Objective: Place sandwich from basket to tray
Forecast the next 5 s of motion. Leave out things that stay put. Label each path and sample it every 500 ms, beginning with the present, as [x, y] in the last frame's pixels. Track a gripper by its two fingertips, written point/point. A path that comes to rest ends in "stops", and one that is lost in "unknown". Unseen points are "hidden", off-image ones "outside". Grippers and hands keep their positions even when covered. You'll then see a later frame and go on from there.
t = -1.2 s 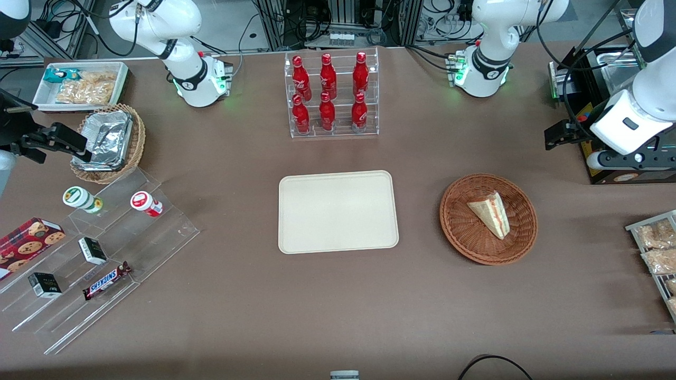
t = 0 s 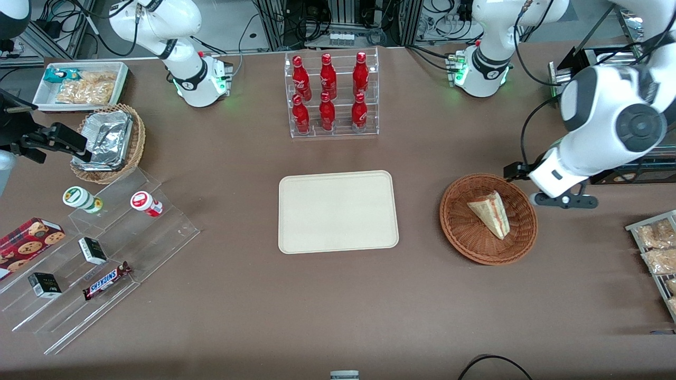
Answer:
triangular sandwich: [490, 214] [490, 214] [490, 214] [490, 214] [490, 214] [490, 214] [483, 213] [449, 219] [412, 219] [379, 215] [345, 211]
gripper: [510, 178]/[545, 180] [496, 193]/[528, 189] [494, 205]/[517, 188] [485, 212]/[504, 193] [480, 215]/[499, 196] [481, 214]/[493, 203] [489, 204]/[494, 202] [453, 207]/[458, 207] [401, 211]/[406, 211] [361, 206]/[366, 205] [339, 200]/[344, 199]

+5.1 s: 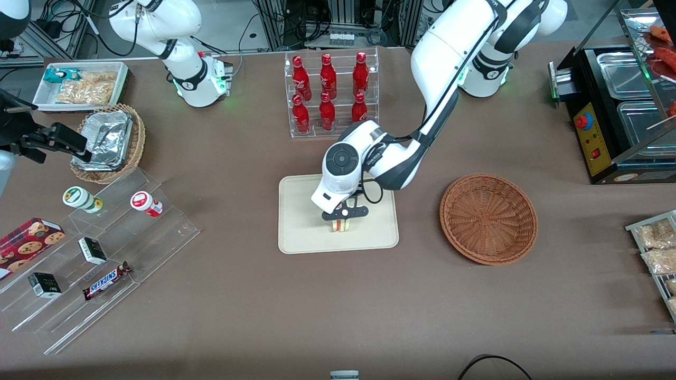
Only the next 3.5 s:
gripper: [339, 199]/[343, 198] [332, 202]/[344, 201] [323, 202]/[351, 197] [350, 197]/[382, 189] [395, 204]/[427, 194] [446, 193]/[480, 187] [487, 169]/[524, 165] [515, 146]/[554, 147]

